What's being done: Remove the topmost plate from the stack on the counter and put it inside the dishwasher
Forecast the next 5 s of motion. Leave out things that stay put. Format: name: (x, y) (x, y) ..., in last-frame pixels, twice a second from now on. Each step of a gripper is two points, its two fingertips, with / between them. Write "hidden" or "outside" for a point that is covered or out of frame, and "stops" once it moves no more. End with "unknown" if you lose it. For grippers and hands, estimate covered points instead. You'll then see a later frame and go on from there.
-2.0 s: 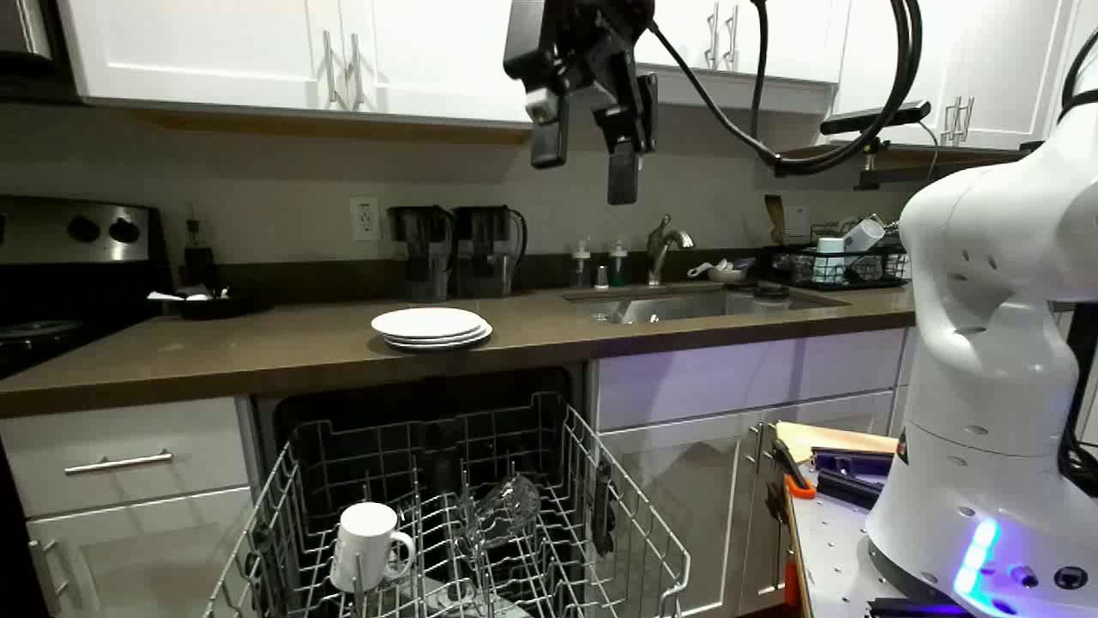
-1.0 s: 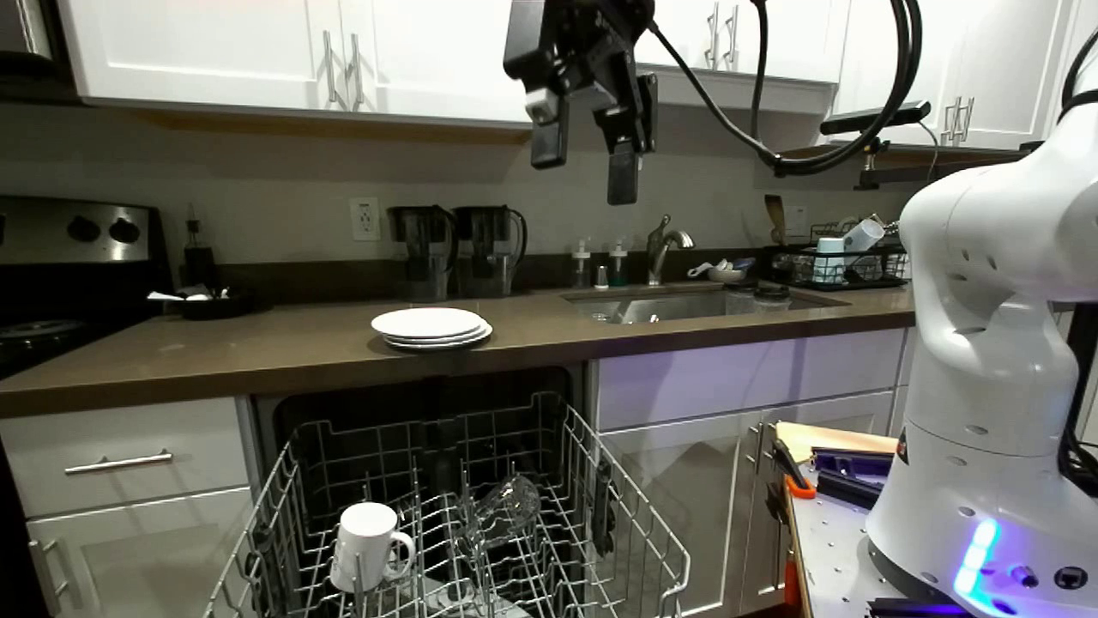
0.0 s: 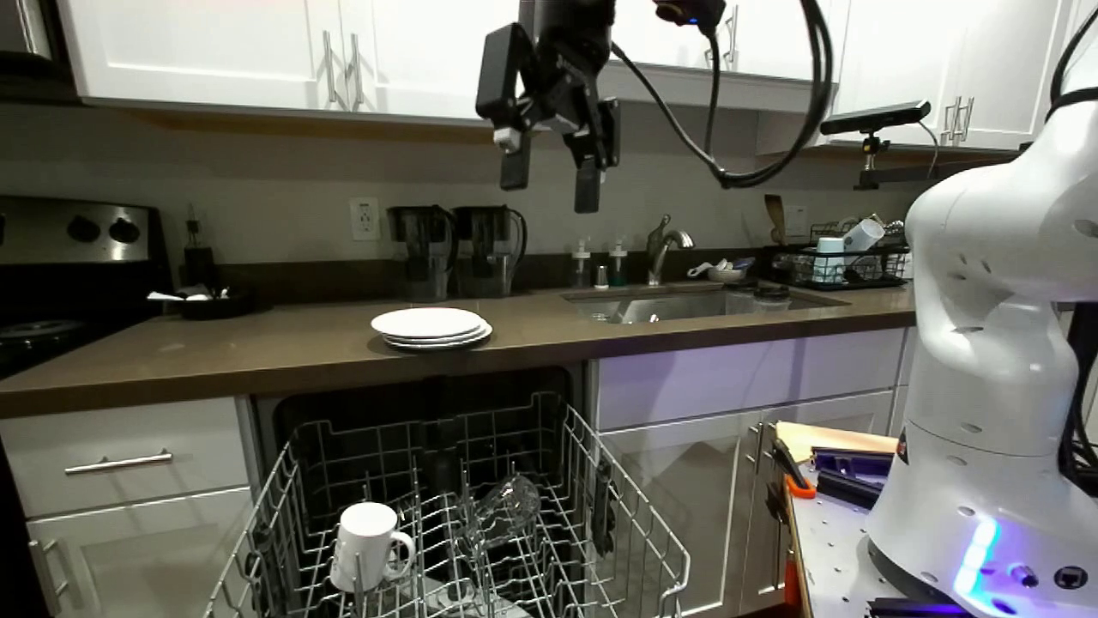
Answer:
gripper: (584, 212)/(517, 192) (503, 239)/(445, 235) (461, 280)/(413, 291) (448, 284)/(408, 304) (434, 297)/(399, 325) (419, 302)/(386, 332) (417, 300)/(385, 331) (408, 295)/(377, 329) (413, 292)/(389, 333) (424, 293)/(403, 334) (417, 311)/(406, 333)

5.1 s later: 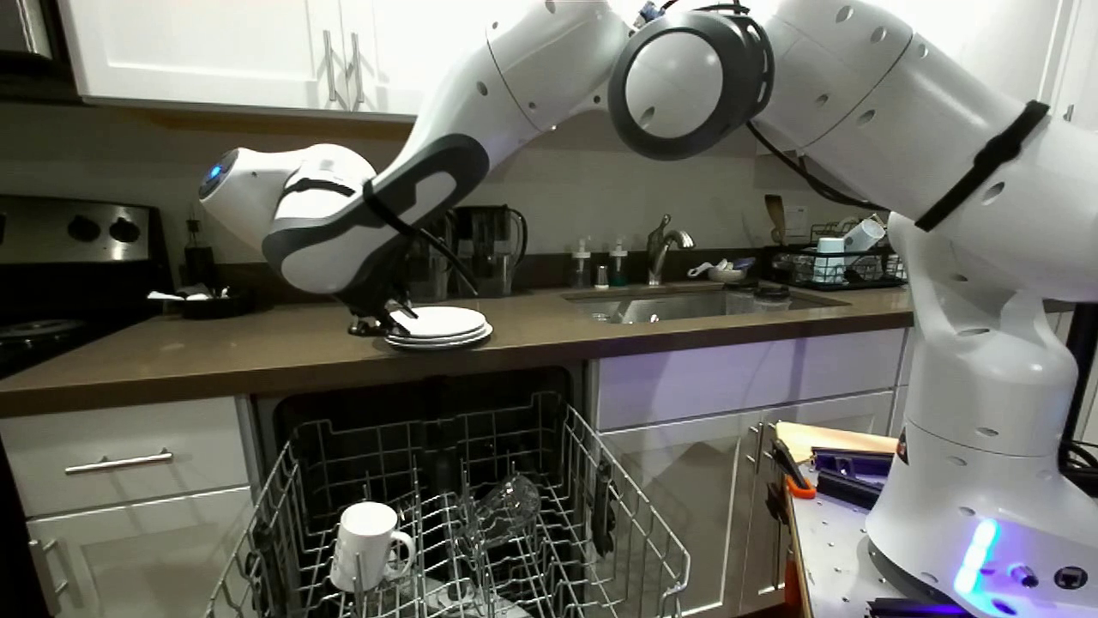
gripper: (414, 316)/(406, 332) (411, 322)/(408, 328) (409, 308)/(395, 335) (407, 313)/(396, 332) (406, 318)/(397, 334) (400, 331)/(399, 333) (398, 331)/(396, 333) (390, 331)/(388, 333) (392, 325)/(383, 340) (397, 320)/(380, 346) (396, 332)/(392, 339)

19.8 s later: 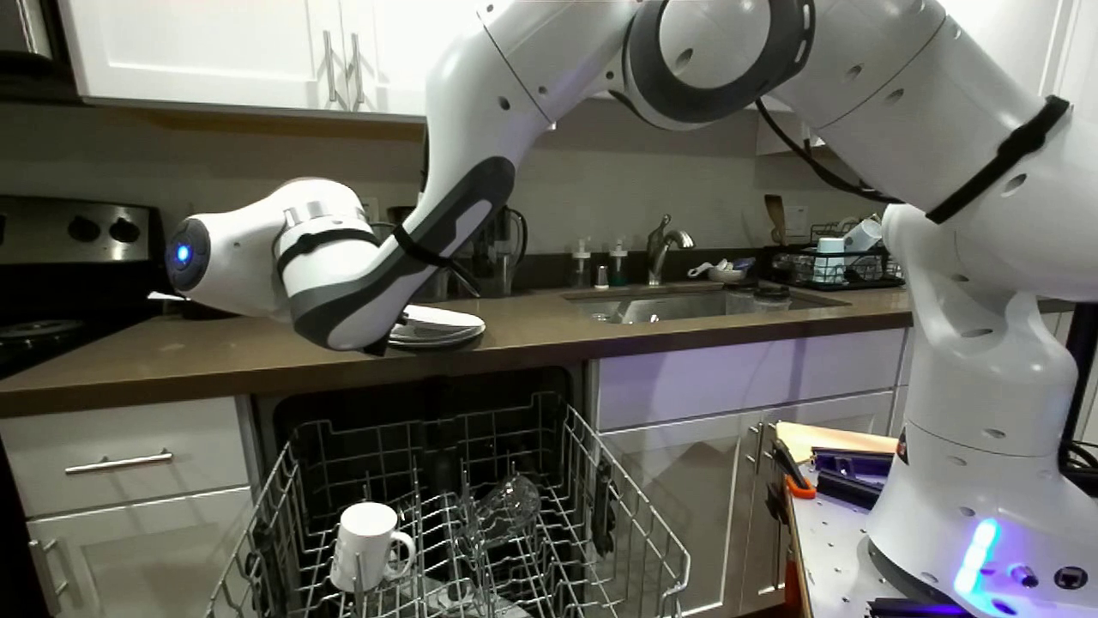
white plate: (429, 314) (431, 308) (431, 305) (429, 301) (433, 294) (444, 292) (453, 298) (460, 302) (465, 306) (457, 330) (452, 363)
gripper: (402, 315)/(401, 319) (404, 311)/(403, 315) (405, 308)/(404, 312) (401, 303)/(400, 307) (400, 296)/(399, 301) (410, 299)/(409, 303) (421, 305)/(421, 309) (437, 310)/(436, 314) (450, 310)/(449, 315) (443, 324)/(443, 329) (442, 346)/(442, 350)

